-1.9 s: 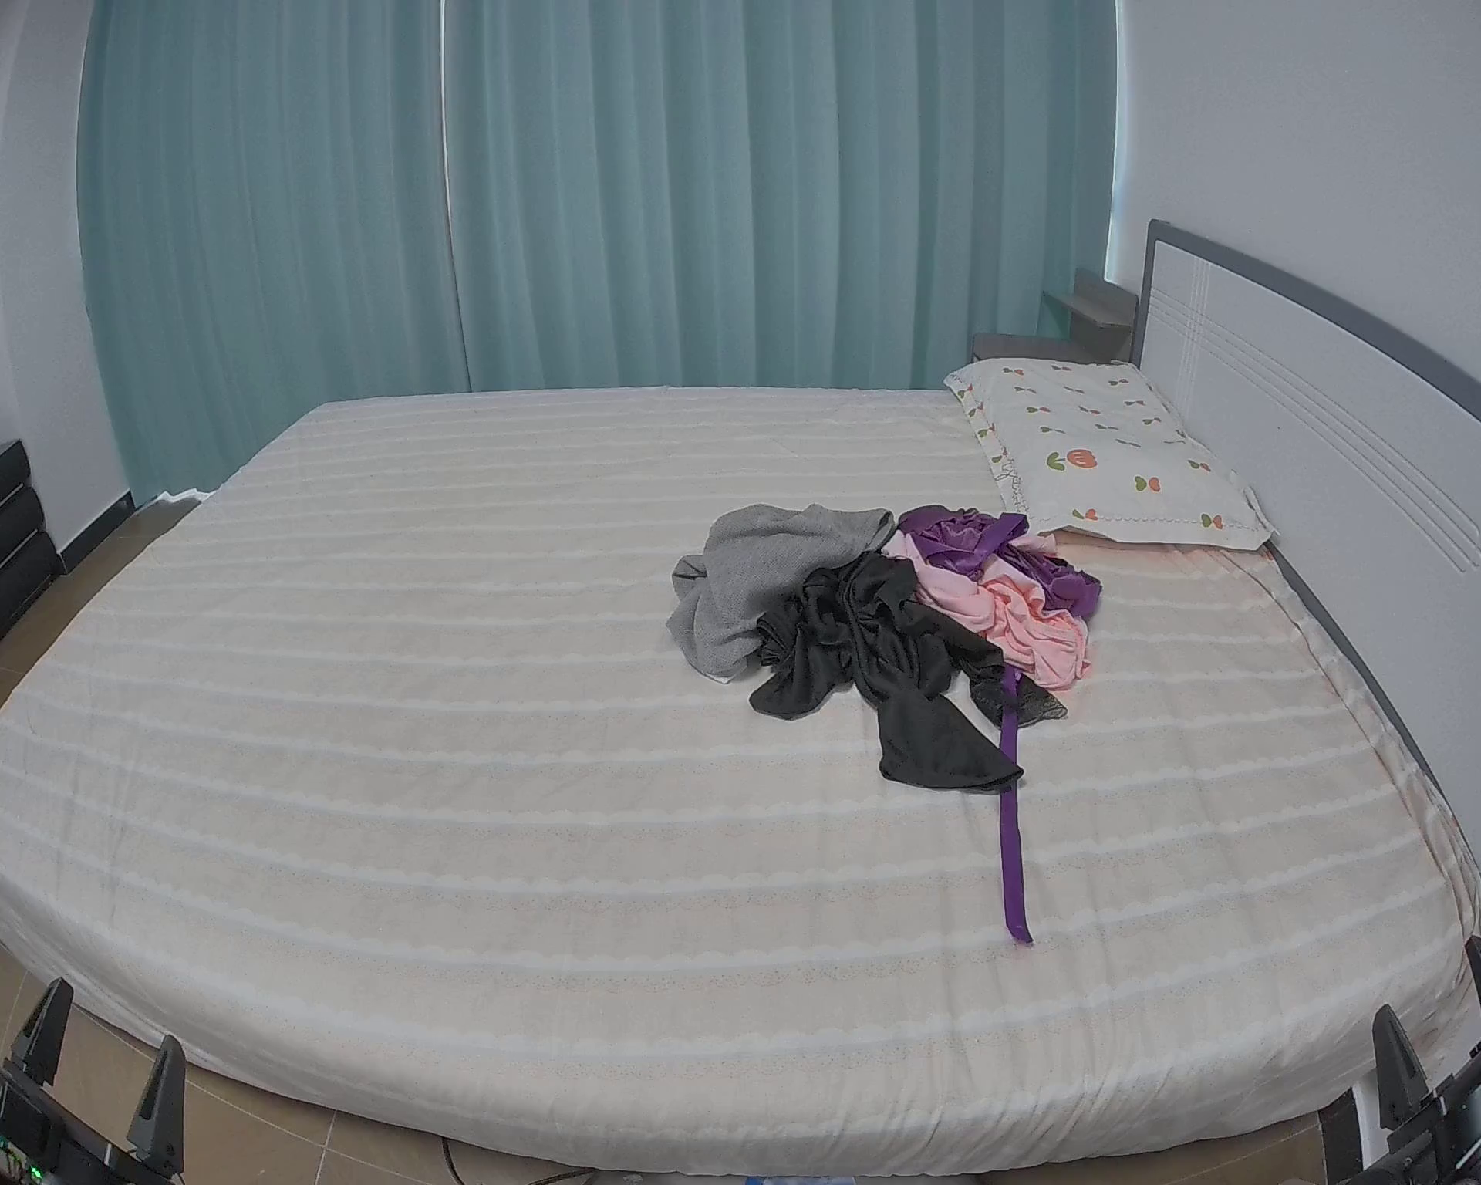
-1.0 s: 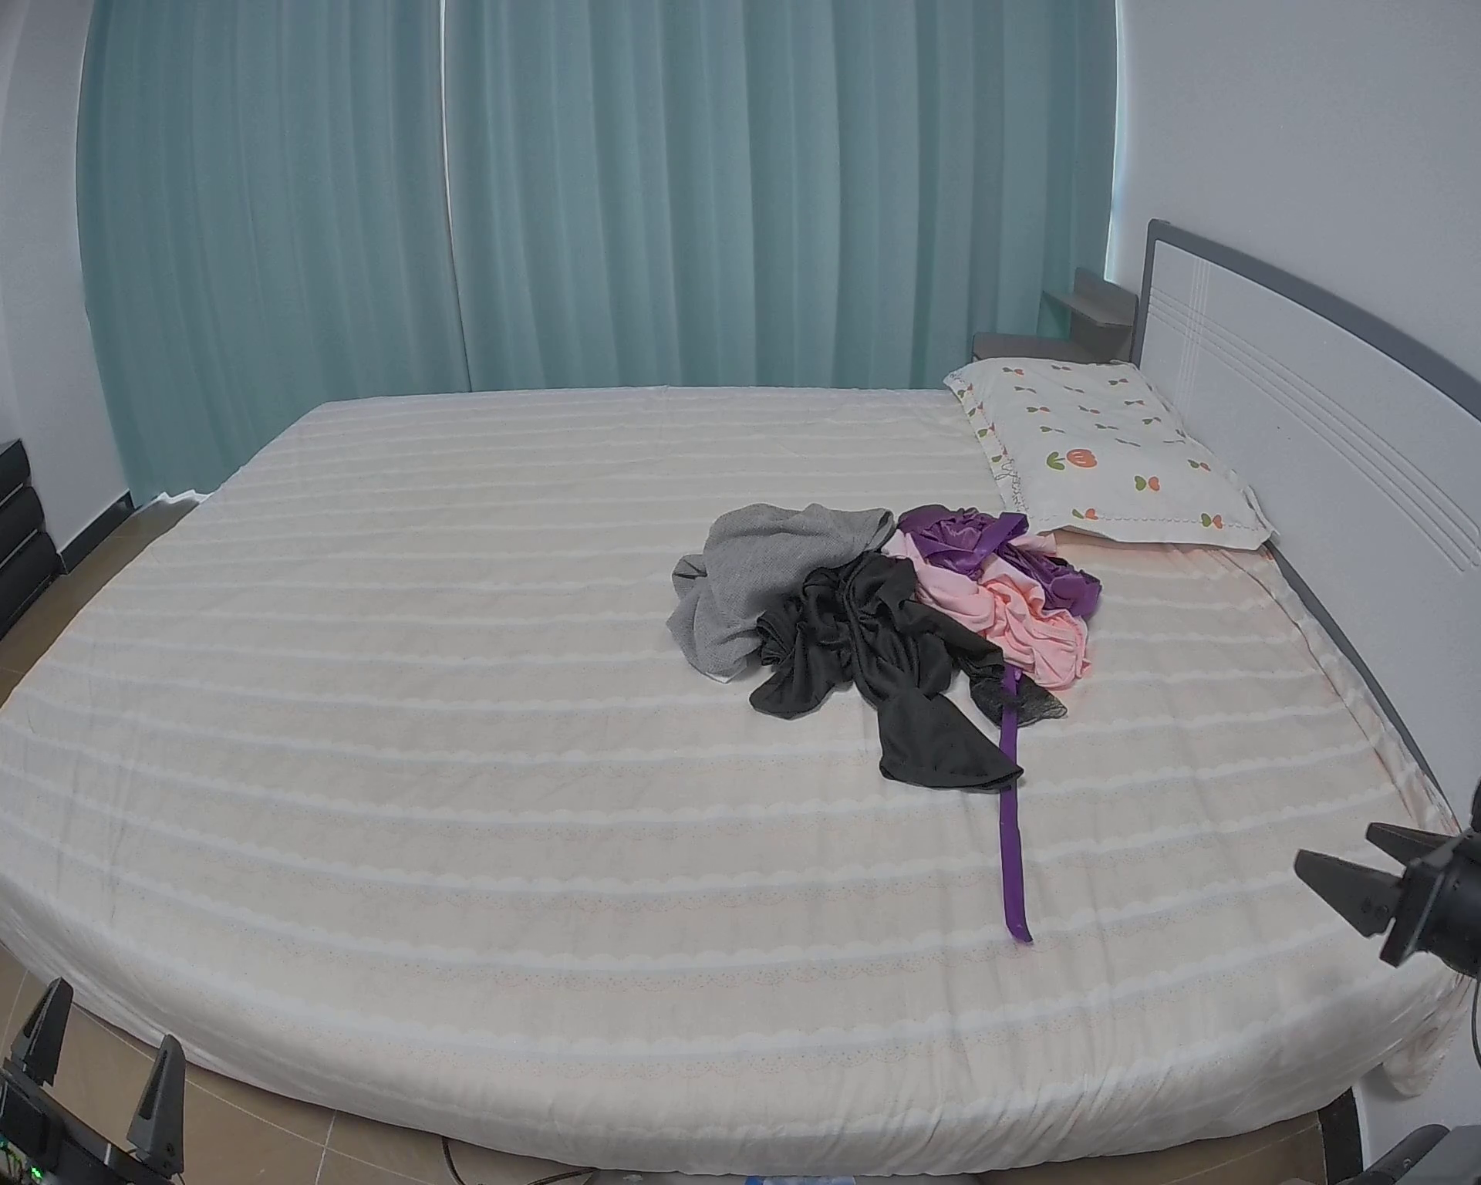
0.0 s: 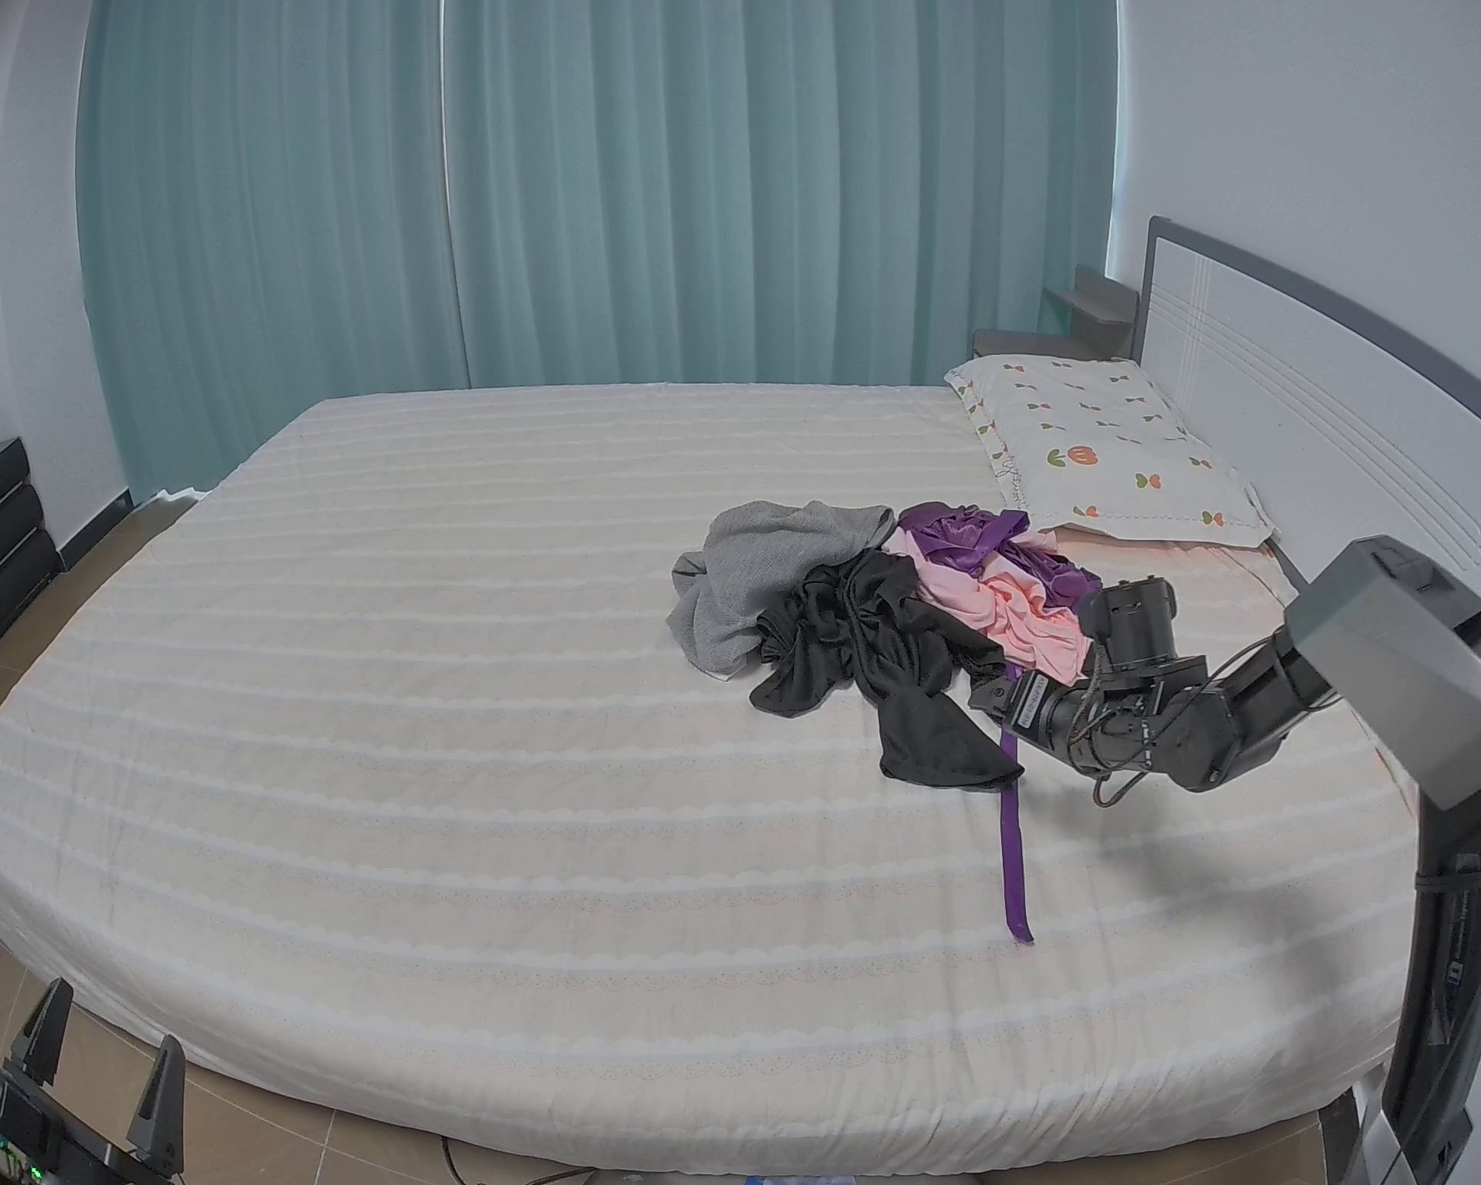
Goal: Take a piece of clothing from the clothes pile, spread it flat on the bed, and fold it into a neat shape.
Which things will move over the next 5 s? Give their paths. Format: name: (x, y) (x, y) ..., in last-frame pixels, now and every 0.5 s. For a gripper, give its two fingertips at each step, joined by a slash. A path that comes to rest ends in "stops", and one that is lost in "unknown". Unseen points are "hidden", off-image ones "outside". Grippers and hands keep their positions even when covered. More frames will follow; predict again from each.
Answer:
black T-shirt: (884, 662) (884, 662) (883, 663) (883, 665) (882, 667) (922, 672) (963, 676) (993, 680) (981, 680) (966, 680) (957, 671)
robot's left gripper: (70, 986)/(174, 1041) (70, 986)/(174, 1041) (70, 986)/(174, 1041) (70, 986)/(174, 1041) (70, 986)/(174, 1041) (70, 986)/(174, 1042) (70, 986)/(174, 1042) (73, 979)/(185, 1051) (106, 914)/(212, 1007) (322, 908)/(423, 976) (594, 881)/(710, 903)
robot's right gripper: (977, 707)/(1056, 751) (947, 732)/(1020, 780) (911, 735)/(986, 780) (929, 750)/(943, 758) (940, 776)/(946, 780) (989, 746)/(995, 752) (1106, 500)/(1110, 507) (1111, 416)/(1114, 425) (1084, 419)/(1087, 427) (1042, 426)/(1047, 434) (1026, 408)/(1031, 416)

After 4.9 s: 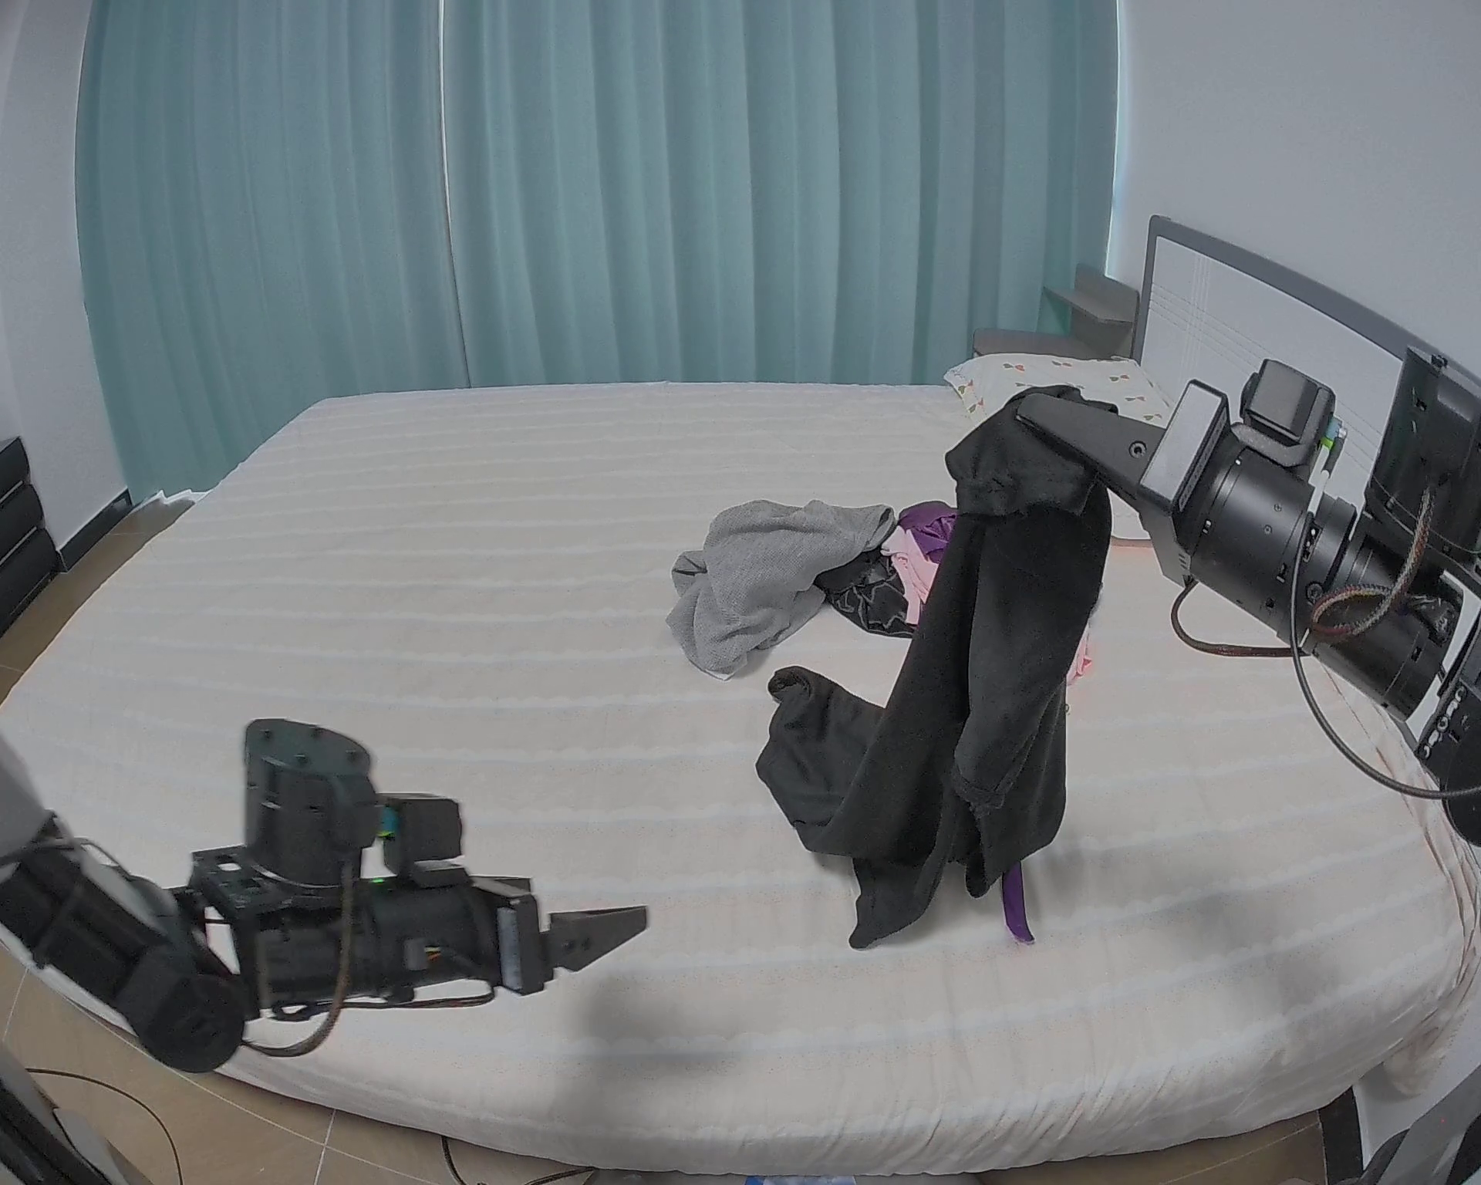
black T-shirt: (958, 676) (954, 653) (937, 611) (920, 598) (890, 623) (857, 656) (827, 724) (805, 801) (791, 801) (777, 788) (772, 783)
robot's left gripper: (528, 891)/(641, 921) (745, 875)/(860, 885) (794, 870)/(901, 875) (793, 824)/(891, 813) (771, 811)/(778, 809) (635, 668)/(641, 664) (577, 628)/(583, 623) (610, 761)/(616, 757) (607, 774)/(613, 769) (605, 793)/(611, 789) (591, 795)/(597, 791)
robot's right gripper: (1027, 417)/(1032, 425) (1021, 377)/(1026, 386) (969, 322)/(975, 331) (936, 293)/(942, 303) (982, 336)/(988, 344) (991, 429)/(996, 436) (1012, 546)/(1017, 552) (970, 697)/(977, 702) (963, 721)/(969, 725) stops

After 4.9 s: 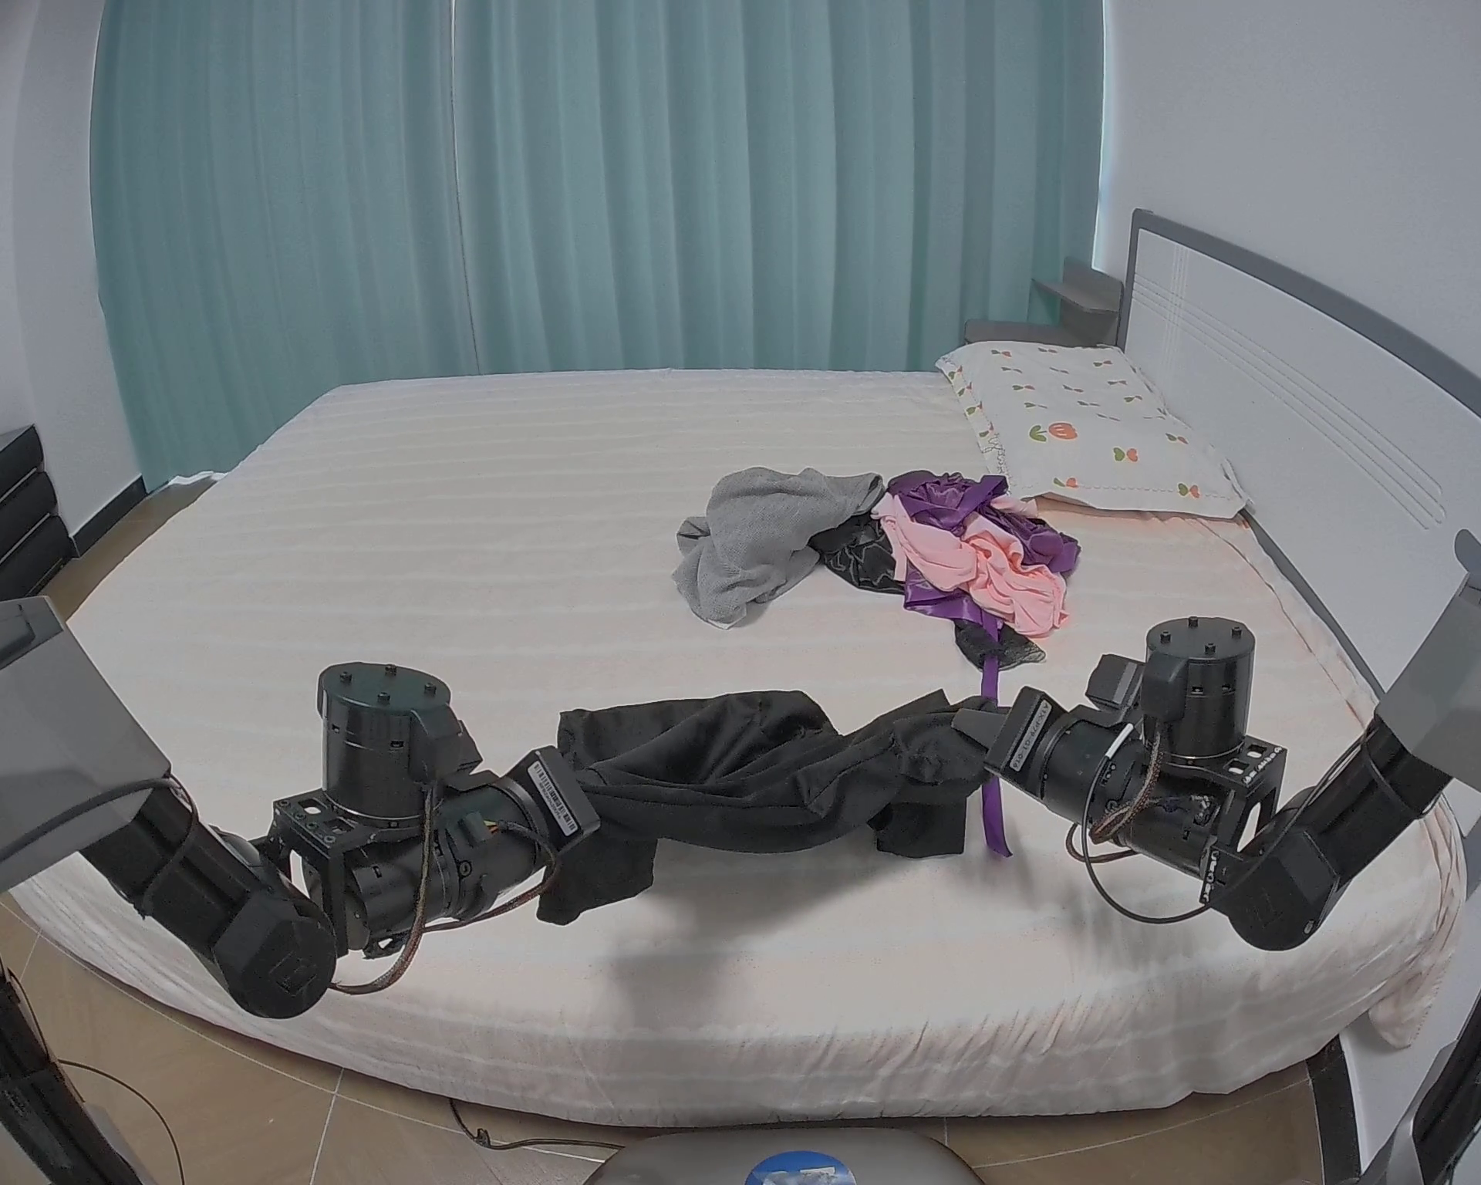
black T-shirt: (771, 782) (780, 787) (791, 792) (808, 792) (815, 789) (817, 787) (822, 744) (827, 702) (817, 657) (803, 679) (794, 755)
robot's left gripper: (597, 797)/(603, 793) (574, 782)/(579, 777) (572, 769)/(578, 764) (566, 757)/(571, 751) (565, 752)/(570, 747) (562, 745)/(568, 740) (561, 737)/(566, 732) (529, 681)/(535, 675) (507, 507)/(512, 500) (560, 531)/(564, 526) (587, 587)/(591, 582)
robot's right gripper: (961, 725)/(968, 729) (968, 718)/(975, 722) (967, 713)/(974, 717) (975, 700)/(981, 704) (979, 686)/(985, 691) (981, 681)/(987, 686) (985, 670)/(991, 675) (1066, 548)/(1072, 554) (1163, 305)/(1168, 314) (1058, 400)/(1064, 406) (1016, 488)/(1022, 492)

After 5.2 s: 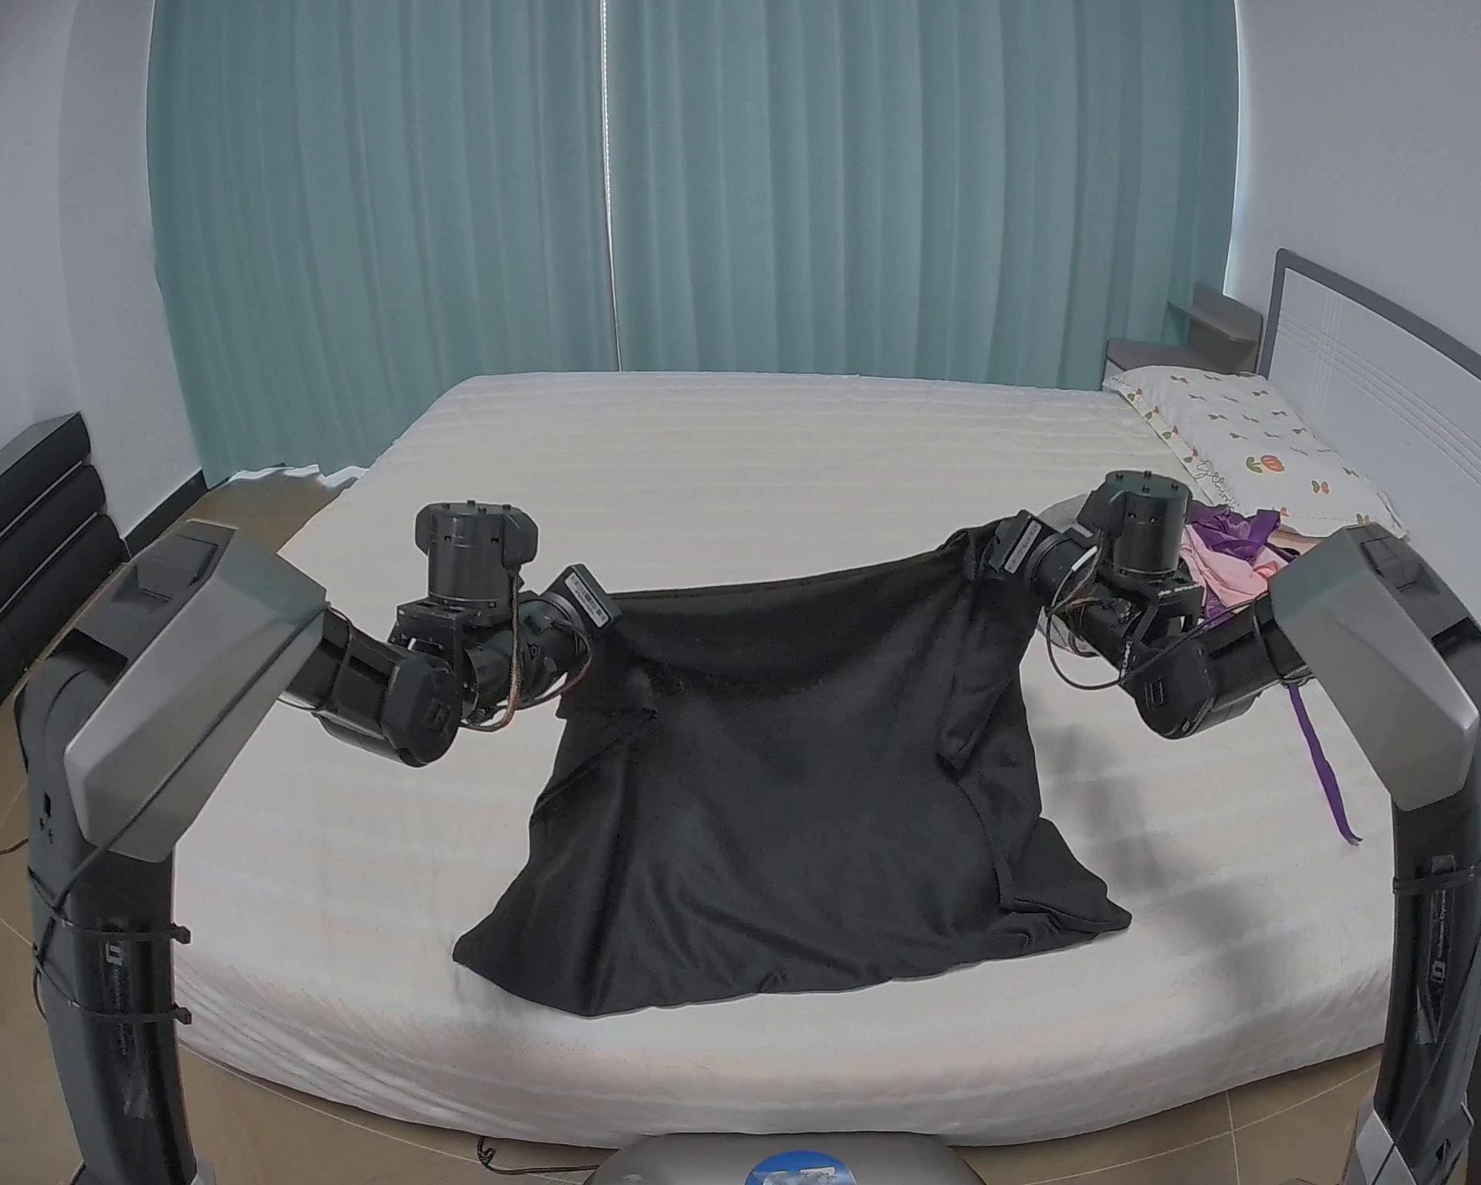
black T-shirt: (791, 787) (791, 836) (791, 841) (791, 842) (791, 842) (795, 840) stops
robot's left gripper: (603, 621)/(608, 617) (592, 724)/(666, 666) (532, 720)/(603, 658) (525, 771)/(595, 706) (520, 798)/(573, 712) (519, 809)/(564, 718) stops
robot's right gripper: (1008, 538)/(1014, 542) (955, 633)/(1015, 663) (979, 655)/(1054, 689) (925, 709)/(1007, 737) (903, 746)/(991, 768) (917, 756)/(971, 766) (1019, 713)/(1025, 715) (1083, 681)/(1093, 688) (1059, 683)/(1126, 729) (1006, 793)/(1088, 813) (1047, 832)/(1131, 844)

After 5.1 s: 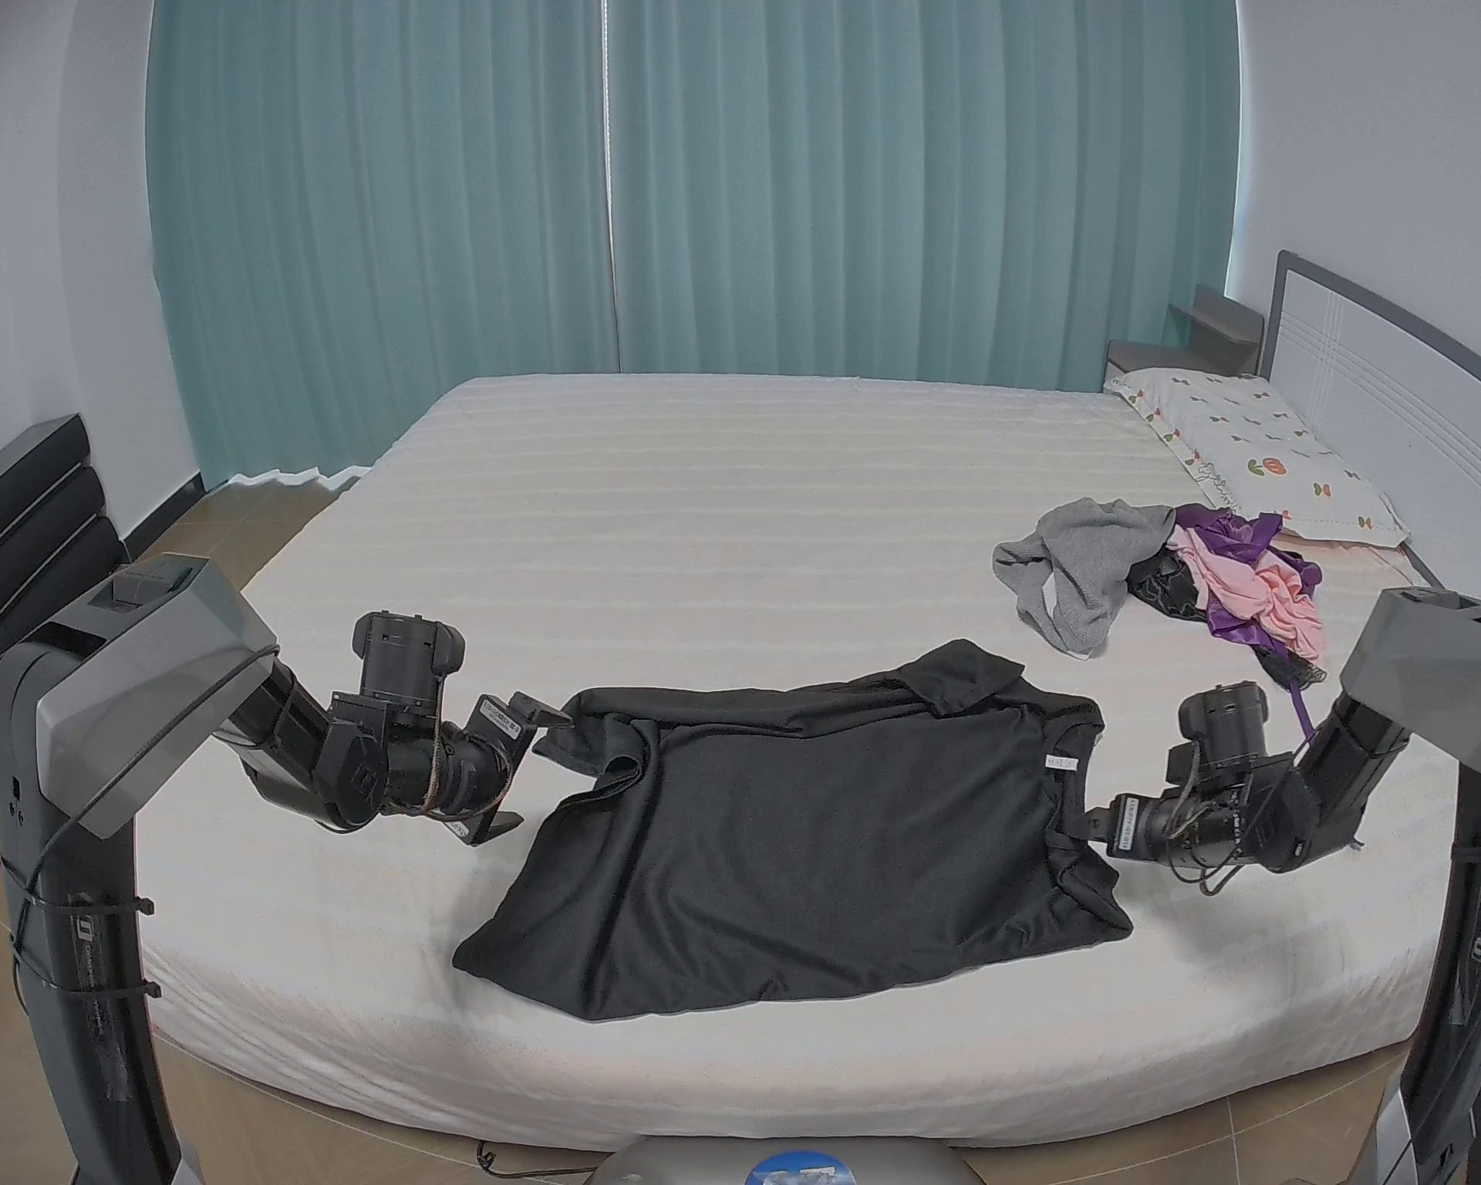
black T-shirt: (805, 836) (805, 836) (805, 836) (805, 836) (810, 836) (819, 836) (816, 824) (812, 812) (812, 786) (812, 775) (811, 774)
robot's left gripper: (520, 817)/(567, 727) (520, 817)/(567, 727) (520, 817)/(566, 726) (520, 816)/(567, 726) (520, 816)/(567, 726) (520, 814)/(566, 723) (511, 828)/(559, 736) (490, 893)/(549, 806) (464, 906)/(536, 836) (473, 903)/(553, 846) (509, 881)/(513, 878)
robot's right gripper: (1074, 832)/(1155, 847) (1164, 810)/(1230, 838) (1071, 781)/(1143, 813) (1069, 815)/(1084, 820) (1136, 803)/(1139, 805) (1184, 768)/(1193, 774) (1133, 761)/(1184, 816) (1126, 783)/(1177, 838) (1125, 813)/(1175, 865) (1111, 831)/(1163, 881) (1096, 828)/(1150, 876)

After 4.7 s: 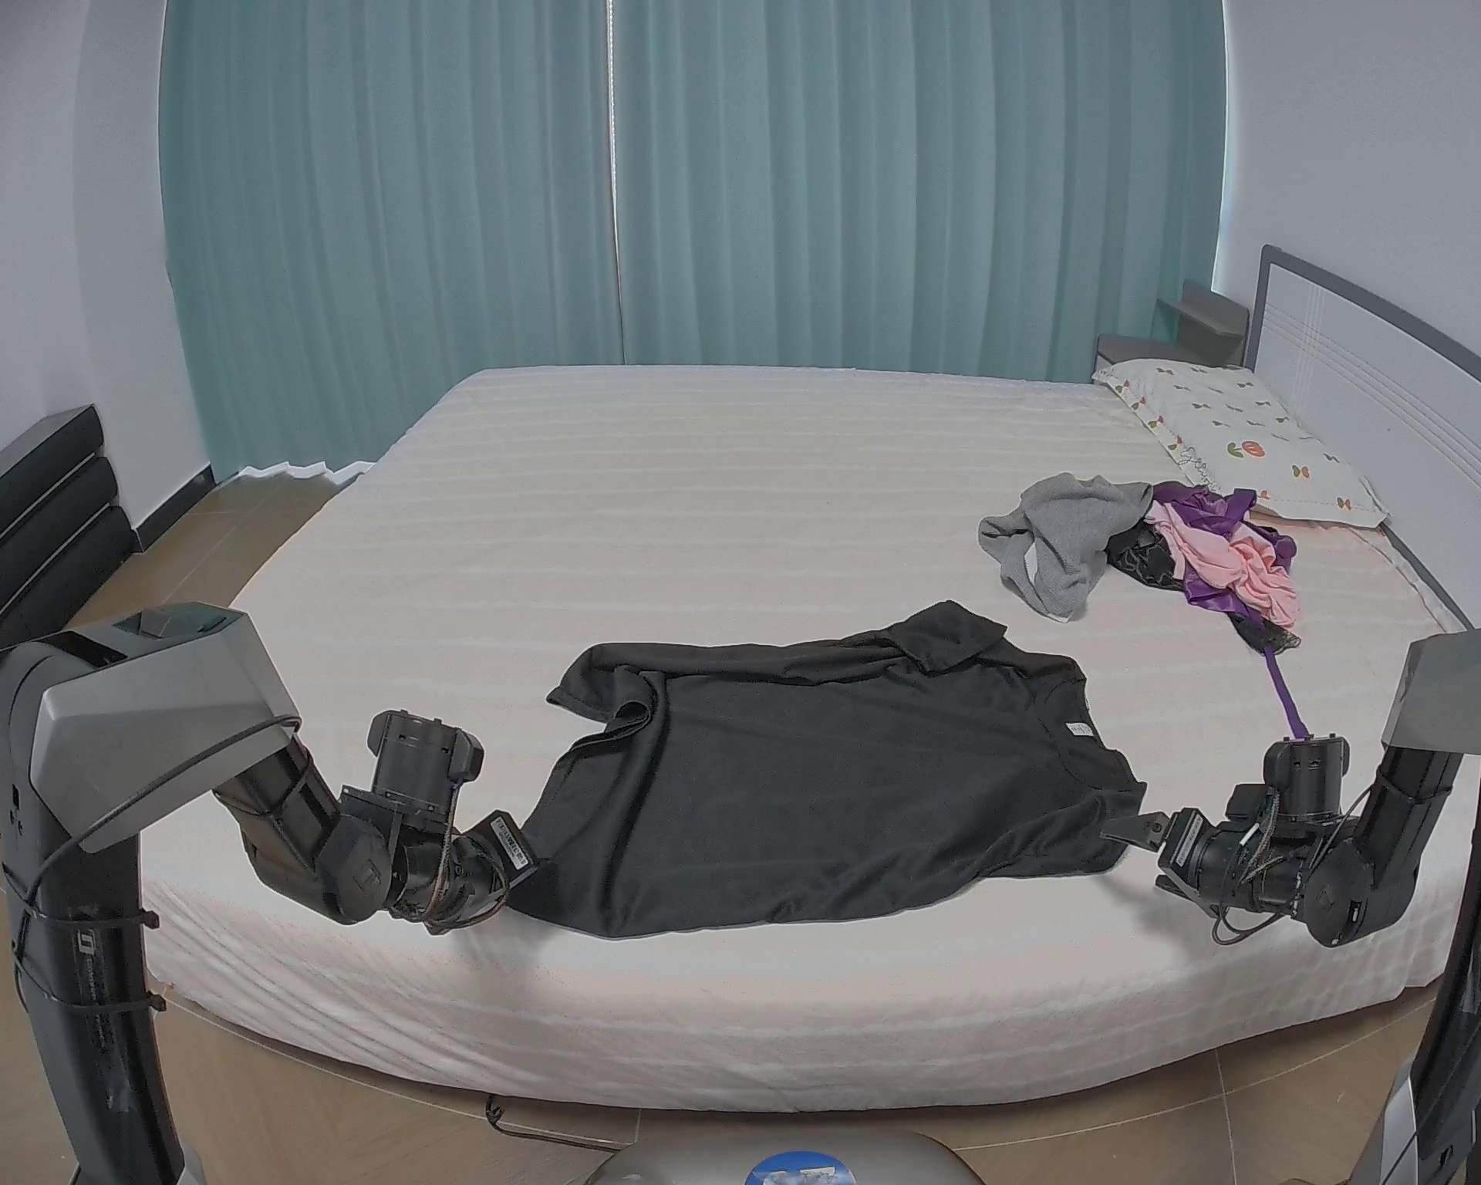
black T-shirt: (812, 775) (810, 772) (808, 770) (803, 758) (799, 742) stops
robot's left gripper: (489, 896)/(544, 859) (496, 865)/(500, 861) (476, 866)/(480, 862) (464, 849)/(468, 845) (452, 835)/(456, 831) (454, 843)/(457, 838) (455, 847)/(459, 843) (472, 855)/(476, 851) stops
robot's right gripper: (1105, 834)/(1158, 883) (1097, 815)/(1153, 863) (1102, 818)/(1110, 824) (1105, 744)/(1108, 747) (1082, 656)/(1085, 659) (1027, 661)/(1059, 684) (1031, 661)/(1089, 709) (1004, 741)/(1056, 801) (974, 747)/(1028, 807) (975, 740)/(1027, 800) (1000, 776)/(1003, 779)

